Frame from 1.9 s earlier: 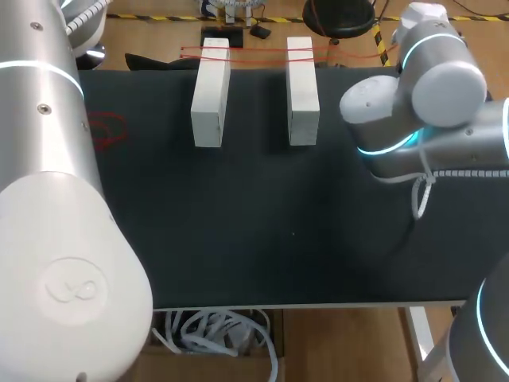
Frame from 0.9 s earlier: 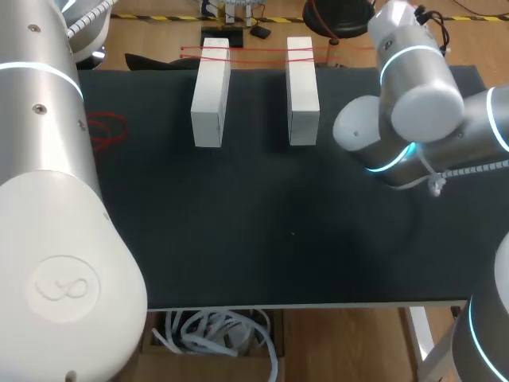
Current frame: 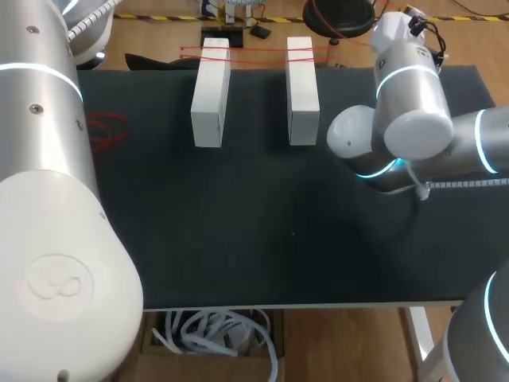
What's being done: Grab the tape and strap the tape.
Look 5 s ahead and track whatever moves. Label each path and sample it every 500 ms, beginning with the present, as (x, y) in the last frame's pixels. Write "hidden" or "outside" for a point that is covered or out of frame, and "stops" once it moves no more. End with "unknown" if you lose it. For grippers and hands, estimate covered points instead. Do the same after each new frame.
robot's right gripper: (404, 12) (400, 1) outside outside outside outside outside outside outside outside outside

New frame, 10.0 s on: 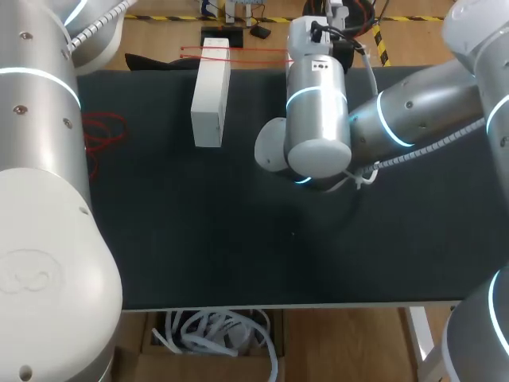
robot's right gripper: outside outside outside outside outside outside outside outside (327, 4) (333, 19) (355, 36)

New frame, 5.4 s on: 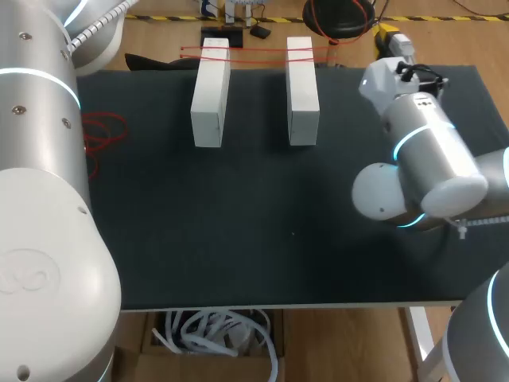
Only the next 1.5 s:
robot's right gripper: (385, 37) (396, 17) (391, 14) (391, 14)

